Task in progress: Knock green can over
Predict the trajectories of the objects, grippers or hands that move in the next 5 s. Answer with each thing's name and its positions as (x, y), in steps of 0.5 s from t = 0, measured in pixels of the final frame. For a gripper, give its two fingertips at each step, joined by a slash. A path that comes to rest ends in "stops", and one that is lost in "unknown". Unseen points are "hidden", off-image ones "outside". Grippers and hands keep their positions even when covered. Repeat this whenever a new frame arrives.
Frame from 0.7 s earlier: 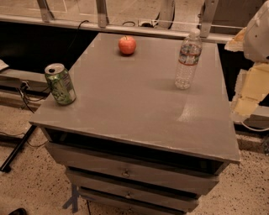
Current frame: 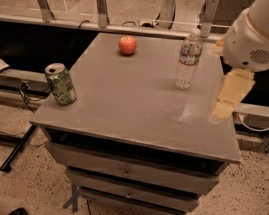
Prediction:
green soda can: (60, 84) (60, 84) (60, 84) (60, 84) (60, 84) (60, 84) (60, 84) (60, 84) (60, 84) (61, 84) (68, 76)
robot gripper: (214, 121)/(209, 52) (176, 119)/(179, 56) (158, 117)/(165, 57) (144, 112)/(154, 56) (115, 104)/(133, 54) (96, 98)/(119, 53) (84, 100)/(108, 56) (68, 101)/(93, 61) (53, 100)/(78, 65) (46, 95)/(65, 72) (57, 83)/(69, 69)

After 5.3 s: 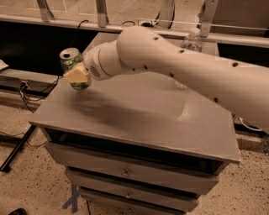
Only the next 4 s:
green soda can: (75, 69) (94, 64) (113, 58) (117, 69) (121, 74) (115, 77) (101, 81) stops
robot gripper: (65, 76)/(77, 63) (86, 72)/(94, 59) (106, 68)/(112, 55) (112, 79)/(117, 66) (115, 84)/(120, 71) (113, 90)/(121, 66) (111, 94)/(122, 60) (116, 94)/(131, 58) (127, 95)/(149, 51)

